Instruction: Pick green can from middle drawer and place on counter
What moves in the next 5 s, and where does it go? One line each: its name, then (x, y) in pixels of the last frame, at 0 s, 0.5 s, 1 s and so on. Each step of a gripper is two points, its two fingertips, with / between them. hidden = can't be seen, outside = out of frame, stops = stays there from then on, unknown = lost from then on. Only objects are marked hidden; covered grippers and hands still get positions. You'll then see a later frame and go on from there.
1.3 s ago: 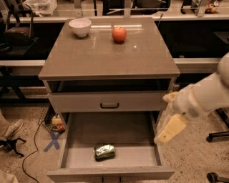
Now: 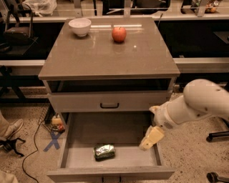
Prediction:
green can: (104, 152) (104, 152) (104, 152) (104, 152) (104, 152) (104, 152) (104, 152) (104, 152) (104, 150) (108, 148) (119, 139)
robot gripper with yellow fingers: (141, 148)/(150, 109) (128, 152)/(134, 117) (120, 153)/(126, 119) (116, 155)/(121, 120) (116, 157)/(119, 123) (115, 158)/(117, 125) (113, 160)/(113, 127) (110, 161)/(109, 132) (106, 157)/(105, 140) (110, 154)/(110, 139) (121, 147)/(121, 132)

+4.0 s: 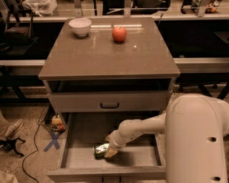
green can: (104, 150) (108, 148) (119, 139) (131, 128) (137, 124) (144, 120) (159, 109) (165, 93) (165, 80) (165, 62) (159, 46)
robot gripper with yellow fingers: (106, 157)/(105, 140) (110, 154)/(110, 139) (121, 147)/(121, 132) (133, 137)/(133, 121) (139, 133)/(138, 117) (146, 129)/(146, 112) (160, 119)/(161, 101) (166, 105)/(168, 85) (167, 91)/(168, 71) (166, 74)/(168, 54) (161, 58)/(164, 40)

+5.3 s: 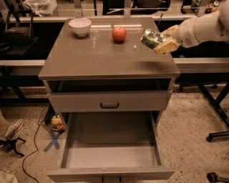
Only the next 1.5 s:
green can: (155, 40) (149, 43) (143, 45) (140, 47)
robot gripper with yellow fingers: (156, 51)/(160, 35) (150, 52)/(154, 36) (143, 53)/(148, 38) (139, 54)/(143, 39)

